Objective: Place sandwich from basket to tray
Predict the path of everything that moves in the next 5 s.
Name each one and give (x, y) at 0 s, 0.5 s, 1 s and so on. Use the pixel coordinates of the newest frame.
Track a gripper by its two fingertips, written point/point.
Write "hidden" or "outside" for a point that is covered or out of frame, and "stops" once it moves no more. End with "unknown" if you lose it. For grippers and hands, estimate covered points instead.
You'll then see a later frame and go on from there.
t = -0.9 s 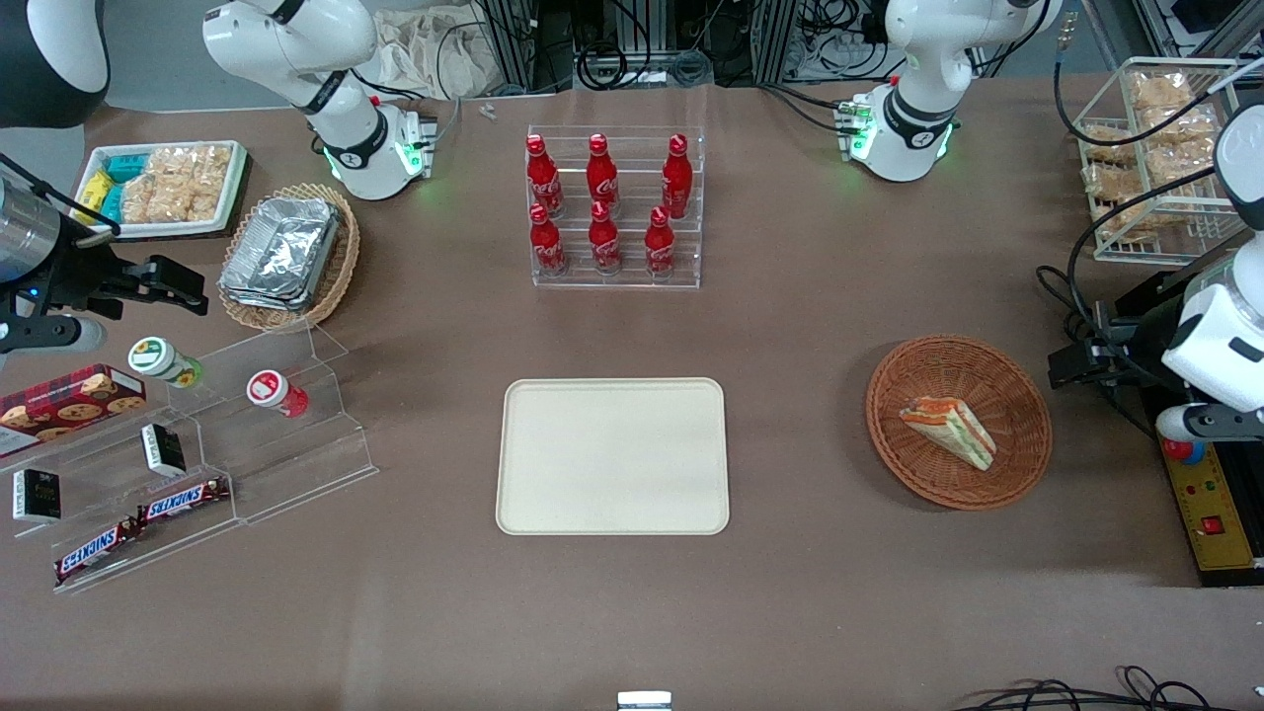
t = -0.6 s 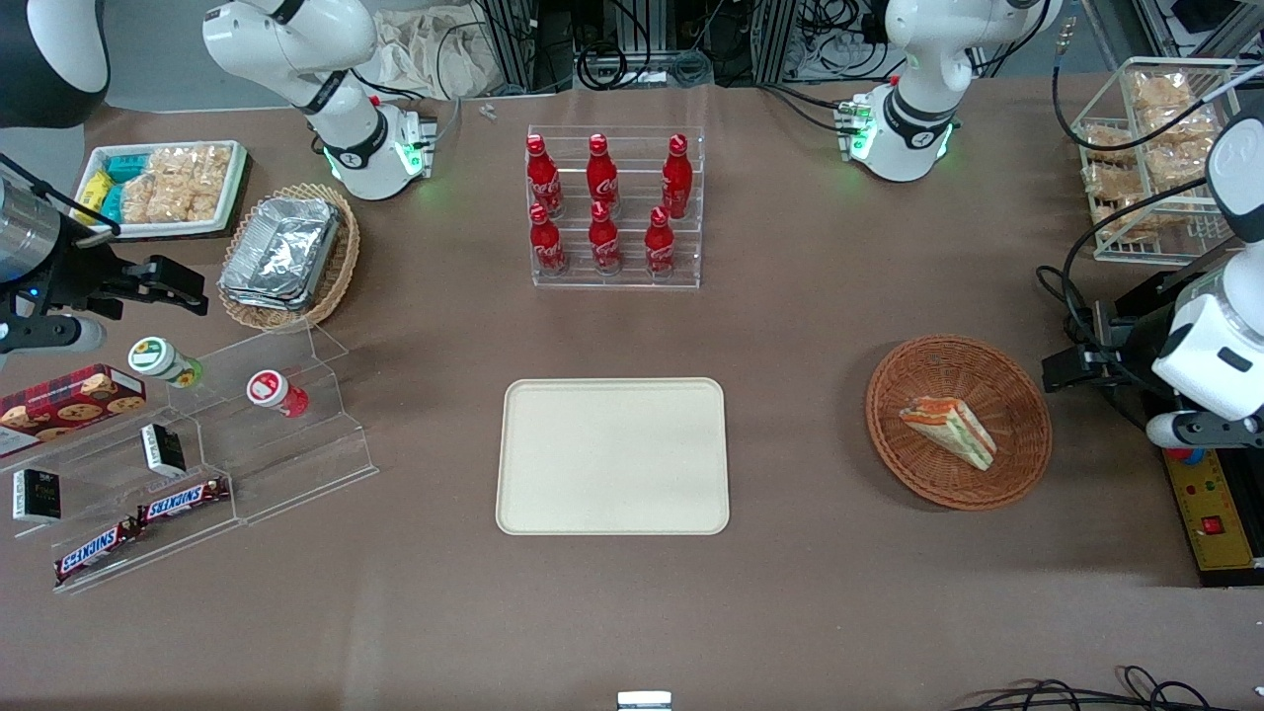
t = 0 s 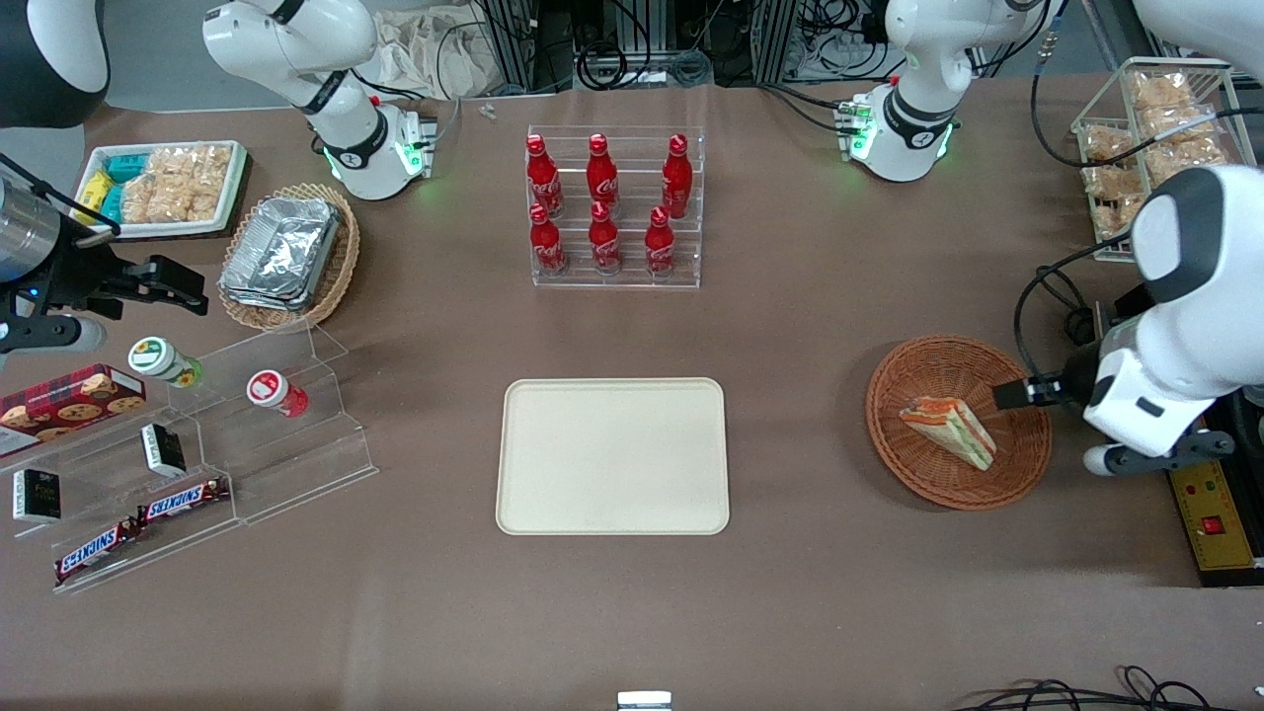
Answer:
wrapped triangular sandwich: (950, 429) (950, 429) (950, 428) (949, 426) (950, 423) (979, 396) (1017, 377) (910, 365) hidden hidden hidden
gripper: (999, 417)/(1065, 404) (963, 458)/(1004, 419) (960, 478)/(990, 435) (959, 469)/(987, 428) (955, 447)/(973, 422) (988, 419)/(1000, 403) (1025, 396)/(1036, 386) (902, 377)/(917, 373) (744, 401)/(755, 401) (692, 437)/(701, 438) (682, 445)/(698, 447)

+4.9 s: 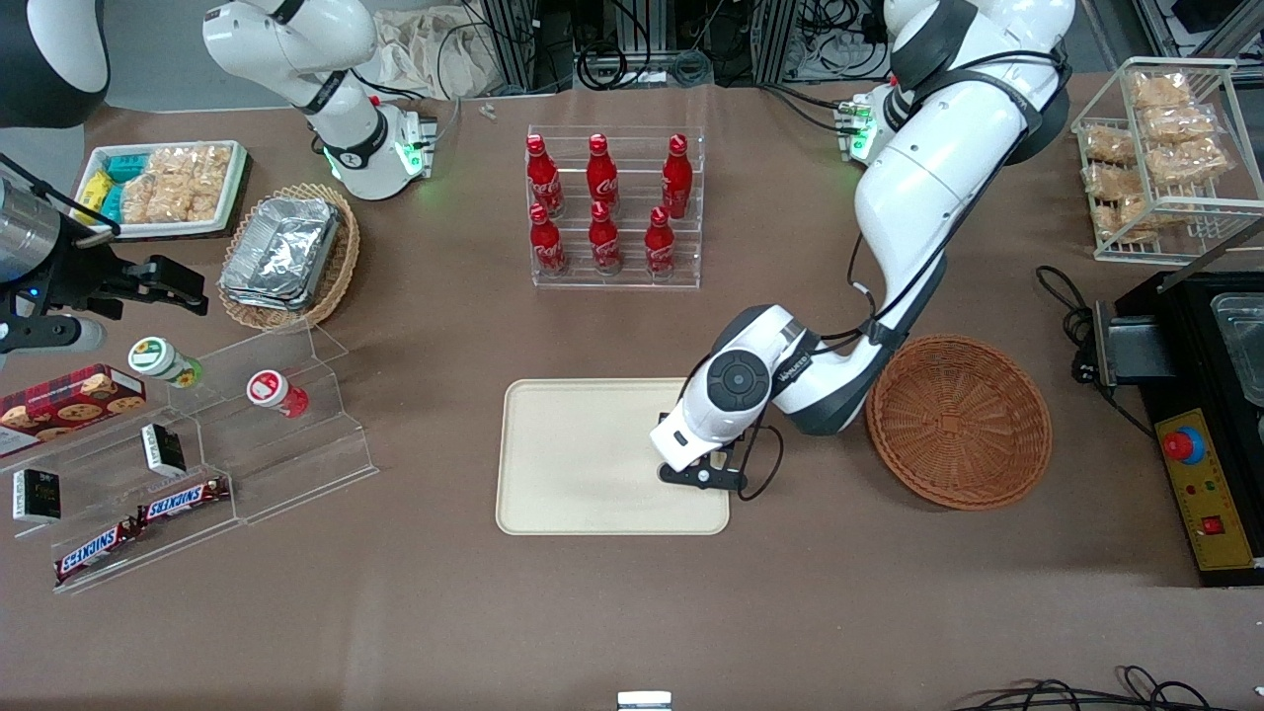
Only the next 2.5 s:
gripper: (685, 444)/(696, 445) (681, 440)/(727, 443) (748, 410)/(814, 407) (911, 360)/(990, 349) (975, 370)/(1052, 353) (1046, 362)/(1123, 348)

